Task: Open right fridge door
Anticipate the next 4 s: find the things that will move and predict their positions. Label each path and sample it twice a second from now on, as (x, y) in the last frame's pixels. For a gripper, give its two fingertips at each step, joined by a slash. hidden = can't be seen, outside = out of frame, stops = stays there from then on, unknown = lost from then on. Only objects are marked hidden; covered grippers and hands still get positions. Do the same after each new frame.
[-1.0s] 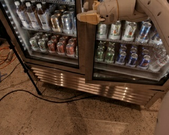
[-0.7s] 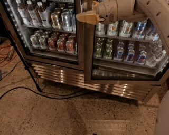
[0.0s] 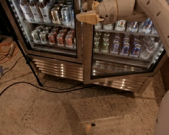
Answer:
steel-framed glass fridge door: (124, 38) (121, 36) (118, 35) (114, 34) (109, 33) (120, 36) (121, 36) (121, 36) (123, 37)
robot gripper with yellow fingers: (77, 17)/(84, 6) (77, 17)/(84, 6) (78, 17)/(85, 7) (78, 17)/(86, 6) (78, 17)/(87, 6) (76, 18)/(76, 16) (76, 18)/(76, 16) (77, 22)/(77, 20) (82, 34)/(81, 31)

